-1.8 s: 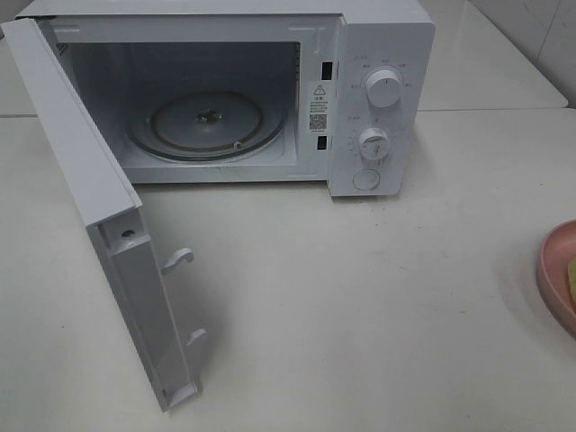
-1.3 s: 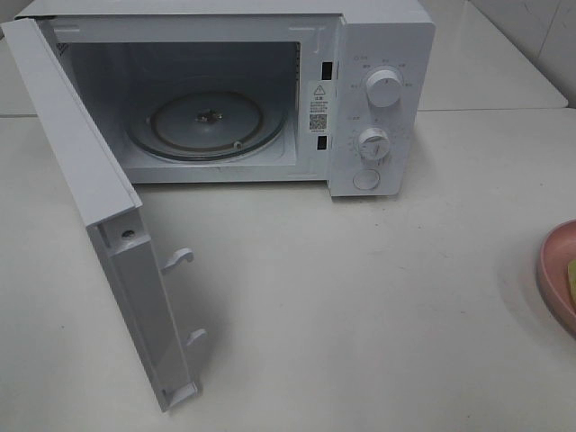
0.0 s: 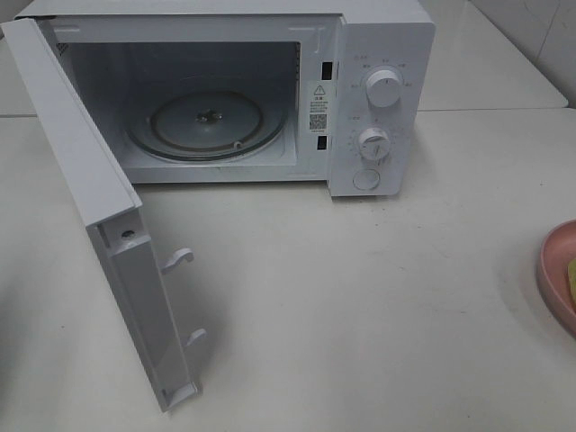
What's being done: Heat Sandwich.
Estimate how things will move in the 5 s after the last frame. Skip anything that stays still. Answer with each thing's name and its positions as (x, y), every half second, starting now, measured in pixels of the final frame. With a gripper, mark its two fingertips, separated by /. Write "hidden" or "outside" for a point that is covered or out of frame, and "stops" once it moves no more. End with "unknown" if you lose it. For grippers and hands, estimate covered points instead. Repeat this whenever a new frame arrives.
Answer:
white microwave door: (97, 205) (97, 205) (97, 205) (97, 205) (142, 161) (187, 117) (187, 118) (187, 112) stops
black robot gripper: outside outside outside (41, 147)/(46, 197) (109, 135)/(125, 181) (176, 124)/(203, 165) (231, 104)/(266, 139) (267, 95)/(306, 131) (275, 94)/(315, 129) (275, 94)/(315, 129) (262, 110)/(301, 140)

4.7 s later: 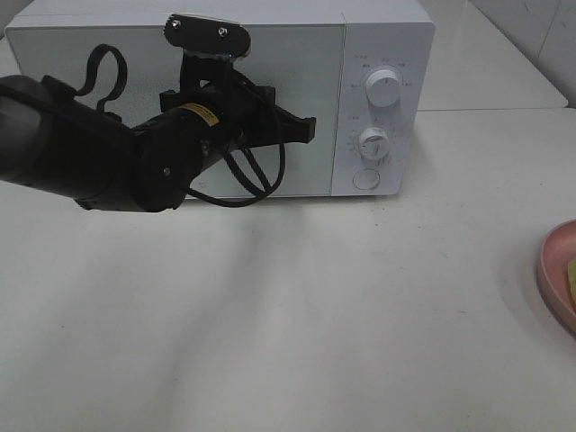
black robot gripper: (275, 94)/(315, 129) (253, 121)/(291, 148) (264, 171)/(281, 200) (243, 232)/(253, 276) (103, 199)/(125, 261) outside outside outside outside outside outside

